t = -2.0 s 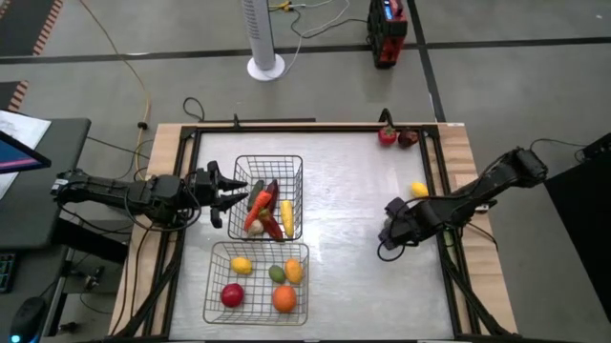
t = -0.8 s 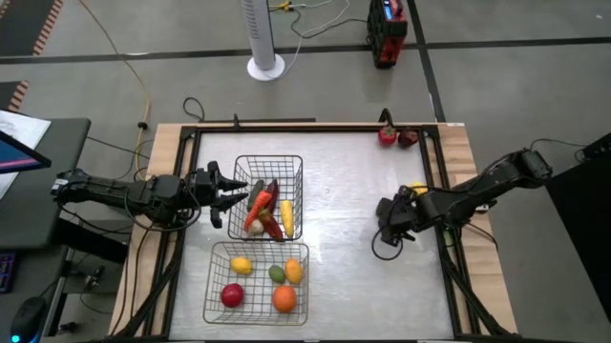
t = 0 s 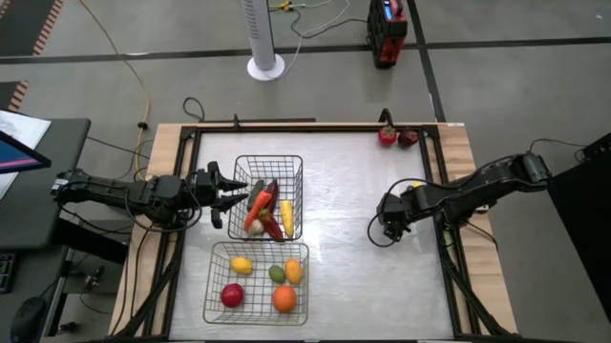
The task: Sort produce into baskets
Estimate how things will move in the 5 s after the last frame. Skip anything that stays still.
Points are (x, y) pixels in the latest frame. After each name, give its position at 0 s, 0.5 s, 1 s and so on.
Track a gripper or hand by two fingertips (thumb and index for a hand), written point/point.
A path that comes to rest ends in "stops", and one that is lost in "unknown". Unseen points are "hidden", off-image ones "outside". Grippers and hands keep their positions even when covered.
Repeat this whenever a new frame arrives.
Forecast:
green lime: hidden (420, 219) (422, 218) (416, 218) (416, 218) hidden (310, 269) (297, 267) (295, 278) stops
robot's right gripper: (390, 224)/(401, 205) (397, 222)/(412, 207) (415, 230)/(423, 209) (420, 230)/(421, 207) (417, 224)/(416, 209) (396, 228)/(396, 212) (320, 269)/(318, 250) (291, 280)/(288, 260) (312, 251)/(312, 226) (389, 210)/(396, 190) (411, 196)/(423, 181)

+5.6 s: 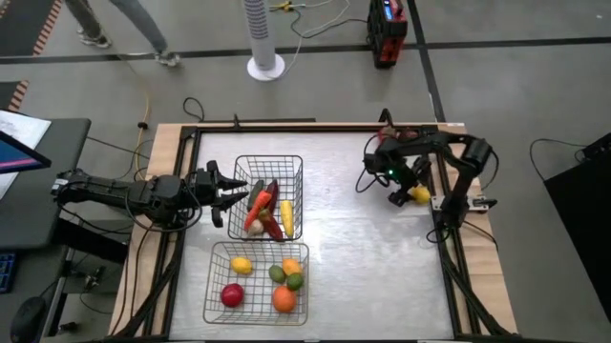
yellow lemon: (419, 193) (403, 202) (338, 231) (295, 256) (276, 265) (259, 272) stops
dark red apple: (408, 138) (408, 138) (408, 138) (408, 138) (408, 138) (408, 138) (408, 138) hidden hidden (388, 173) (325, 239)
robot's right gripper: (417, 199)/(427, 185) (411, 204)/(418, 193) (335, 233)/(336, 220) (299, 262)/(296, 246) (311, 244)/(310, 224) (356, 171)/(365, 155) (386, 146)/(397, 126) (402, 145)/(414, 127) (407, 151)/(415, 135) (389, 180)/(397, 165) (325, 254)/(321, 235)

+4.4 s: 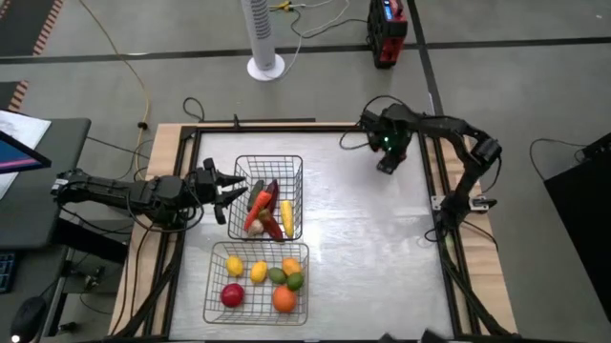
dark red apple: hidden (338, 225) (295, 264) (268, 288) (257, 298) stops
bright red pomegranate: hidden (382, 136) (385, 137) (388, 138) (388, 139) (387, 141) (386, 143) (365, 171) (326, 218) (291, 263) (261, 275)
robot's right gripper: (396, 167)/(404, 151) (339, 240)/(337, 224) (298, 274)/(290, 249) (315, 224)/(314, 199) (362, 154)/(373, 136) (379, 134)/(395, 121) (379, 150)/(393, 137) (366, 174)/(376, 160) (320, 227)/(320, 207) (295, 280)/(286, 253) (302, 243)/(302, 215)

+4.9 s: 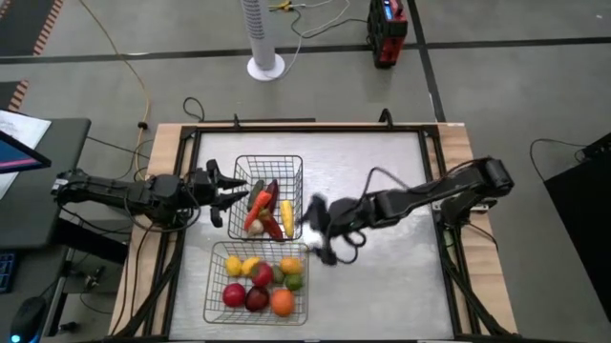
robot's left gripper: (247, 183)/(249, 192) (233, 179)/(234, 188) (227, 172)/(229, 181) (224, 168)/(227, 176) (218, 168)/(220, 176) (228, 180)/(230, 189) (231, 200)/(230, 210) (238, 207)/(237, 217) stops
robot's right gripper: (297, 257)/(293, 228) (330, 229)/(332, 205) (360, 207)/(362, 188) (364, 202)/(366, 184) (374, 198)/(377, 181) (386, 193)/(390, 175) stops

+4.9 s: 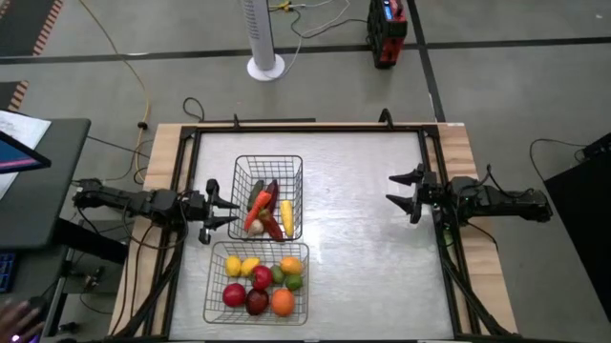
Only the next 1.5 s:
human hand: (9, 304)/(27, 303) (8, 309)/(28, 303) (7, 314)/(30, 302) (7, 318)/(32, 302)

